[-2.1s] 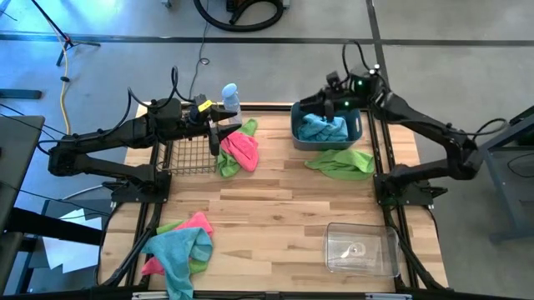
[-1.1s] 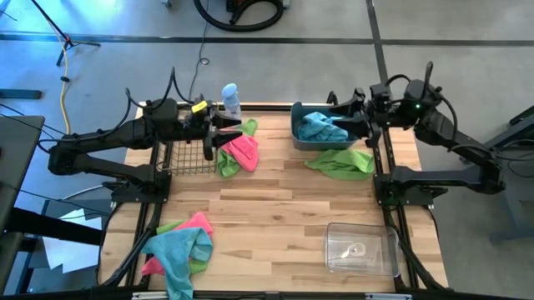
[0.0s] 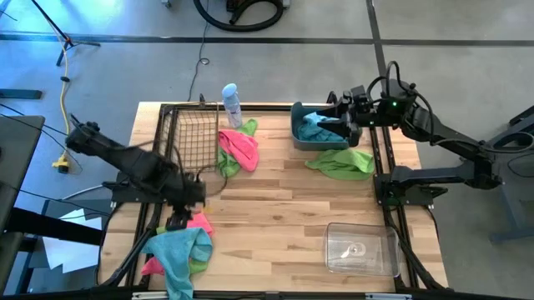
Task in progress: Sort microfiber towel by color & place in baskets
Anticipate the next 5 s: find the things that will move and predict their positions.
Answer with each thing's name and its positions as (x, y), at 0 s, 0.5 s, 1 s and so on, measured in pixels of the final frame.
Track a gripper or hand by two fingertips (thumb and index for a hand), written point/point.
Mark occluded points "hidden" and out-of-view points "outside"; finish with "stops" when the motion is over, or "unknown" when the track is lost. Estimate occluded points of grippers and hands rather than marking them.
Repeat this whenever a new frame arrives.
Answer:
blue microfiber towel: (178, 255) (178, 255) (178, 255) (178, 255) (177, 257) (186, 245) (196, 232) (222, 212) (259, 180) (265, 161) (266, 145)
robot's left gripper: (193, 208)/(191, 220) (183, 230)/(182, 242) (180, 227)/(180, 238) (183, 230)/(182, 240) (175, 241)/(175, 241) (178, 235)/(178, 235) (183, 224)/(183, 224) (211, 200)/(211, 200) (247, 166)/(247, 166) (253, 139)/(253, 139) (256, 129)/(256, 129)
robot's right gripper: (318, 124)/(317, 114) (317, 127)/(317, 117) (317, 127)/(317, 117) (317, 128)/(317, 118) (317, 127)/(317, 118) (317, 125)/(318, 116) (317, 125)/(318, 116) (317, 125)/(318, 115) (317, 119)/(317, 109) (319, 111)/(318, 101) (298, 131)/(296, 118)

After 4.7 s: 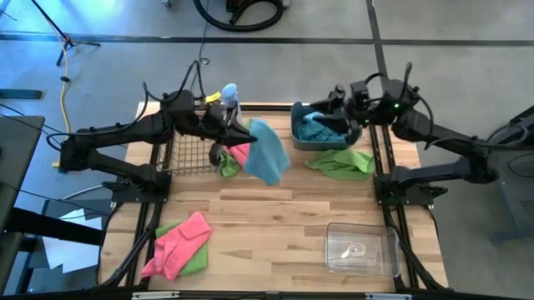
blue microfiber towel: (267, 153) (265, 140) (271, 145) (277, 145) (275, 147) (274, 143) (283, 140) (307, 138) (338, 142) (336, 109) (333, 97)
robot's left gripper: (257, 138)/(257, 138) (256, 127)/(256, 127) (263, 131)/(263, 131) (268, 129)/(268, 129) (271, 129)/(271, 129) (271, 124)/(271, 125) (259, 122)/(258, 128) (233, 116)/(234, 122) (231, 123)/(232, 128) (229, 115)/(231, 119) (229, 113)/(230, 117)
robot's right gripper: (313, 119)/(309, 108) (291, 135)/(290, 121) (285, 136)/(285, 122) (277, 142)/(276, 129) (275, 147)/(273, 134) (275, 139)/(274, 139) (283, 135)/(283, 134) (319, 121)/(319, 121) (346, 129)/(346, 129) (347, 99)/(347, 99) (341, 64)/(341, 64)

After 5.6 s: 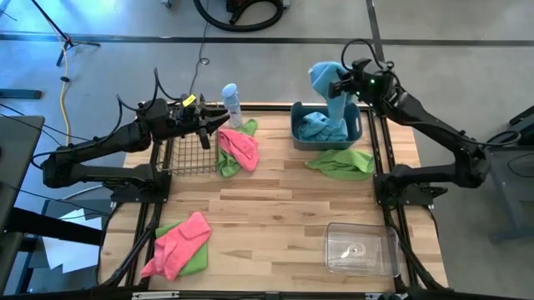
blue microfiber towel: (331, 92) (330, 118) (329, 126) (327, 127) stops
robot's right gripper: (337, 71)/(337, 71) (331, 102)/(331, 102) (327, 118)/(327, 118) (320, 125)/(320, 125) (316, 130)/(316, 130) (314, 135)/(314, 135) (310, 136)/(316, 136) (307, 123)/(316, 121) (316, 114)/(321, 111) (314, 126)/(314, 126) (324, 127)/(324, 127)

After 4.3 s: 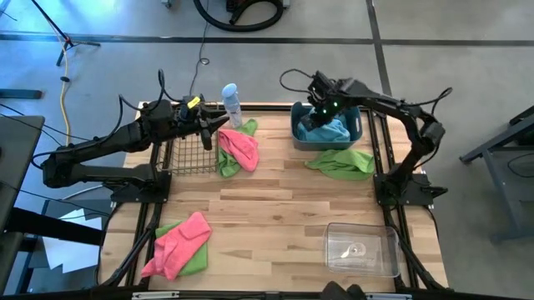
robot's right gripper: (312, 127)/(313, 127) (319, 122)/(319, 122) (329, 137)/(329, 137) (325, 130)/(325, 130) (323, 106)/(323, 106) (331, 116)/(331, 116) (326, 141)/(329, 136) (315, 161)/(318, 145) (338, 170)/(344, 156) (340, 170)/(354, 163) (341, 166)/(354, 160)

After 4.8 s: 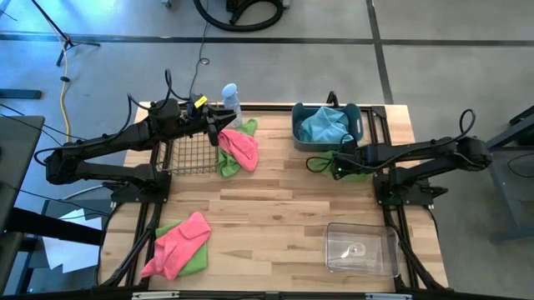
green microfiber towel: (343, 165) (343, 166) (344, 167) (343, 170) (341, 180) (317, 170) (287, 156) (267, 150) (264, 158) (266, 167) (262, 168)
robot's left gripper: (234, 111)/(236, 115) (234, 111)/(236, 115) (234, 111)/(236, 115) (234, 111)/(236, 115) (233, 111)/(235, 115) (224, 107)/(225, 111) (228, 117)/(228, 124) (240, 122)/(239, 138) (260, 135)/(259, 150) (268, 146)/(265, 159) (267, 153)/(260, 166)
robot's right gripper: (340, 166)/(354, 160) (338, 170)/(351, 163) (337, 177)/(348, 170) (343, 178)/(343, 178) (346, 185)/(346, 185) (326, 165)/(326, 165) (295, 148)/(295, 148) (278, 145)/(278, 145) (275, 152)/(275, 152) (269, 158)/(269, 157) (258, 155)/(258, 155)

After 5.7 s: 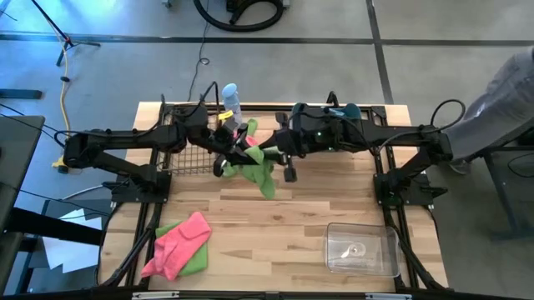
green microfiber towel: (258, 168) (240, 141) (226, 118) (224, 120) (218, 120) (216, 116) (206, 117) (187, 129) (193, 137) (198, 137) (200, 137)
human hand: outside (510, 126)/(500, 130) (458, 117)/(451, 122) (492, 137)/(484, 144) (531, 187)/(524, 192) outside outside outside outside outside outside
robot's left gripper: (262, 160)/(261, 162) (243, 134)/(243, 136) (224, 107)/(224, 109) (220, 114)/(221, 116) (214, 111)/(215, 112) (216, 109)/(218, 111) (200, 105)/(203, 106) (192, 120)/(194, 123) (197, 128)/(202, 135) (191, 121)/(199, 132) (195, 119)/(204, 128)
robot's right gripper: (257, 157)/(256, 150) (283, 151)/(282, 136) (304, 155)/(304, 141) (323, 147)/(325, 133) (334, 160)/(338, 151) (321, 159)/(325, 150) (312, 160)/(316, 152) (307, 157)/(311, 149) (307, 154)/(312, 146) (306, 150)/(311, 143) (307, 149)/(311, 141)

